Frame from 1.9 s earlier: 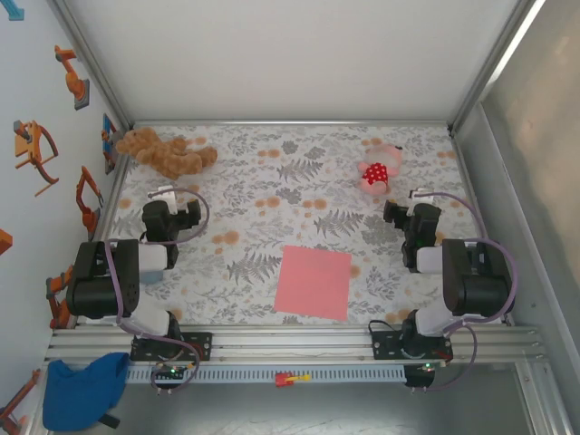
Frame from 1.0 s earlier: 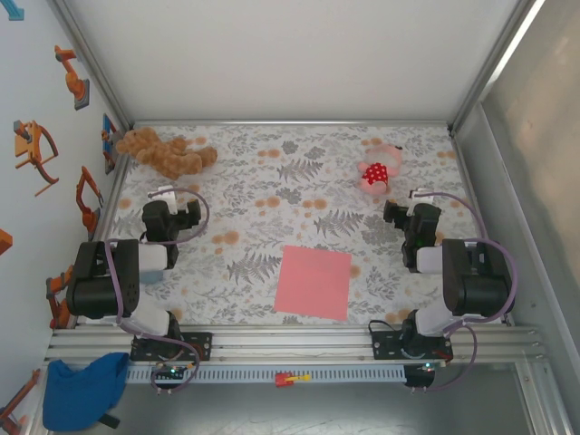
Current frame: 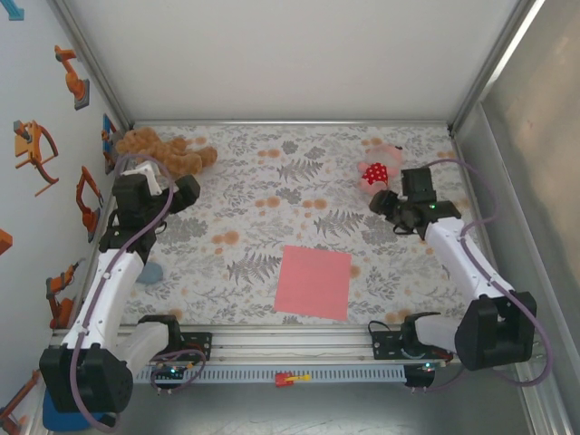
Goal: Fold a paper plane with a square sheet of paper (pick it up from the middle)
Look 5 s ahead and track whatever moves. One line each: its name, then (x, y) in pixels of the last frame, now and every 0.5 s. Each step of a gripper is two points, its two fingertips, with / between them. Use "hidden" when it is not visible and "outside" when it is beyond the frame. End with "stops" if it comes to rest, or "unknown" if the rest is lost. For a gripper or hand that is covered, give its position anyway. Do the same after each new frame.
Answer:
pink square paper sheet: (314, 282) (314, 282) (308, 270) (300, 250) (290, 213) stops
robot's left gripper: (163, 193)/(192, 182) (174, 197)/(200, 189) (177, 199)/(202, 192) (185, 204)/(207, 196) (216, 218)/(229, 211) (259, 201)/(264, 199) (264, 208)/(267, 206) (266, 209)/(269, 208) (275, 213)/(279, 210) (275, 212)/(282, 206) (274, 210)/(288, 196)
robot's right gripper: (376, 204)/(393, 214) (328, 250)/(342, 255) (323, 256)/(337, 261) (311, 227)/(324, 231) (301, 192)/(311, 195) (313, 193)/(321, 197) (316, 208)/(318, 209) (315, 211)/(316, 212) (305, 208)/(306, 209) stops

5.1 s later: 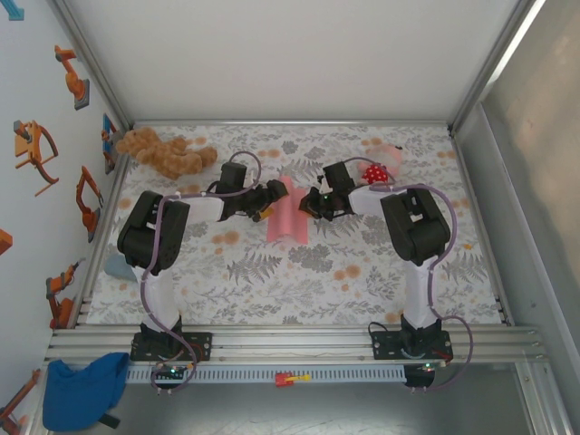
pink square paper sheet: (287, 210) (284, 216) (277, 195) (282, 192) (283, 192) (281, 192) (283, 194) (299, 196) (284, 228) (281, 242) (276, 245)
robot's left gripper: (274, 210)/(289, 196) (272, 214)/(283, 207) (276, 188)/(280, 185) (281, 184)/(284, 181) (273, 185)/(276, 182) (270, 185)/(272, 183) (268, 188)/(273, 183) (239, 201)/(257, 188) (235, 221)/(254, 208) (251, 244)/(270, 236) (259, 245)/(276, 240)
robot's right gripper: (299, 209)/(301, 210) (292, 210)/(293, 212) (303, 187)/(313, 194) (294, 187)/(300, 194) (294, 185)/(297, 190) (293, 194)/(296, 198) (294, 193)/(294, 193) (310, 188)/(310, 189) (285, 214)/(285, 214) (293, 237)/(293, 237) (287, 243)/(287, 243)

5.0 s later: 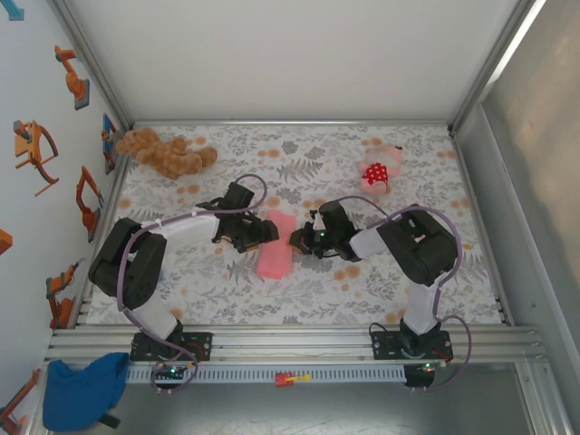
pink square paper sheet: (276, 245) (275, 246) (277, 243) (281, 240) (281, 239) (279, 237) (281, 228) (284, 219) (282, 222) stops
robot's left gripper: (259, 245)/(276, 240) (259, 247)/(268, 244) (260, 245)/(268, 242) (266, 243)/(273, 239) (263, 244)/(276, 237) (265, 249)/(273, 245) (271, 232)/(275, 230) (272, 224)/(275, 222) (271, 228)/(274, 225) (268, 233)/(276, 227) (251, 235)/(264, 227)
robot's right gripper: (287, 243)/(287, 243) (290, 237)/(295, 240) (291, 237)/(295, 239) (289, 242)/(292, 243) (288, 244)/(291, 246) (290, 237)/(296, 239) (295, 229)/(307, 237) (288, 218)/(295, 224) (292, 220)/(293, 220) (294, 225)/(294, 225) (292, 219)/(292, 219)

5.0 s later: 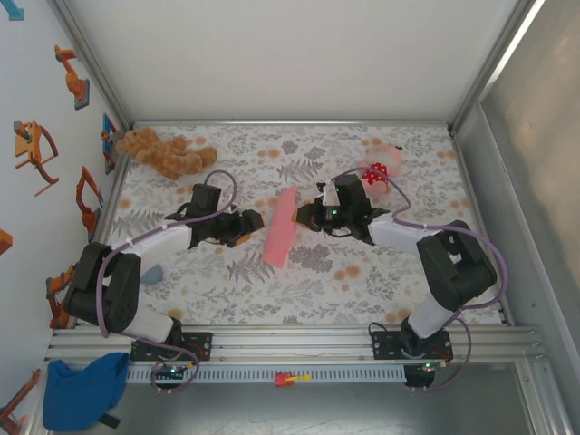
pink square paper sheet: (281, 227) (285, 233) (289, 236) stops
robot's left gripper: (250, 235)/(264, 227) (252, 242)/(264, 234) (259, 242)/(275, 235) (272, 242)/(286, 237) (272, 242)/(282, 239) stops
robot's right gripper: (292, 218)/(292, 219) (286, 227)/(286, 227) (295, 239)/(295, 239) (303, 244)/(303, 244) (301, 238)/(301, 239) (309, 228)/(314, 230) (308, 228)/(314, 230) (306, 229)/(311, 231) (301, 233)/(306, 234) stops

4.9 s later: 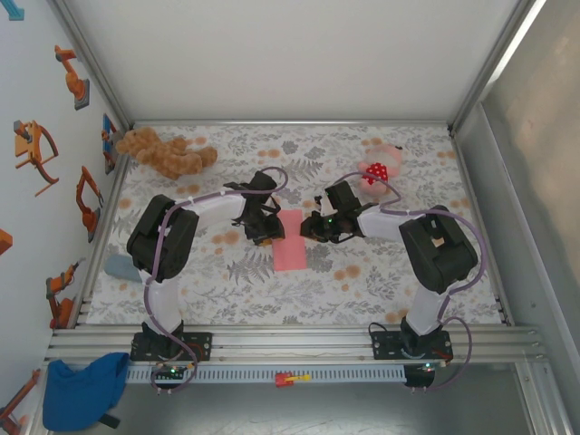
robot's left gripper: (273, 244)/(282, 242) (272, 244)/(282, 242) (272, 245)/(282, 242) (271, 241)/(281, 239) (282, 222)/(286, 221) (290, 239)/(291, 238) (269, 239)/(270, 239) (287, 225)/(288, 225) (269, 225)/(271, 224) (282, 221)/(284, 221) (273, 211)/(275, 210)

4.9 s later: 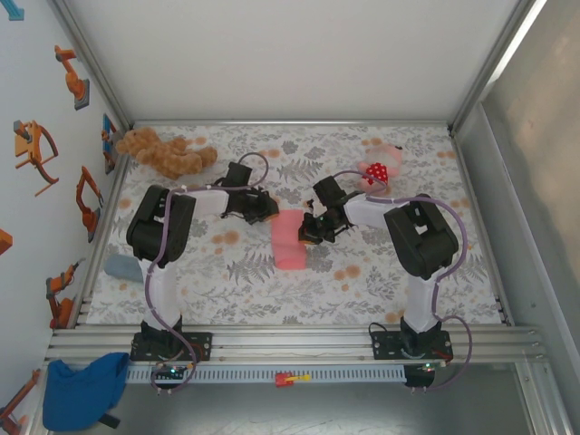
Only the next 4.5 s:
robot's left gripper: (277, 214)/(279, 213) (265, 203)/(267, 202) (285, 237)/(287, 236) (278, 247)/(279, 246) (280, 241)/(281, 240) (279, 254)/(280, 254) (273, 253)/(275, 253) (282, 263)/(284, 262) (266, 272)/(269, 272) (268, 232)/(278, 228)
robot's right gripper: (302, 244)/(302, 244) (302, 244)/(302, 244) (302, 244)/(302, 244) (302, 244)/(302, 244) (302, 244)/(302, 244) (302, 244)/(302, 244) (302, 244)/(302, 244) (302, 244)/(302, 244) (301, 241)/(301, 241) (298, 207)/(309, 211)

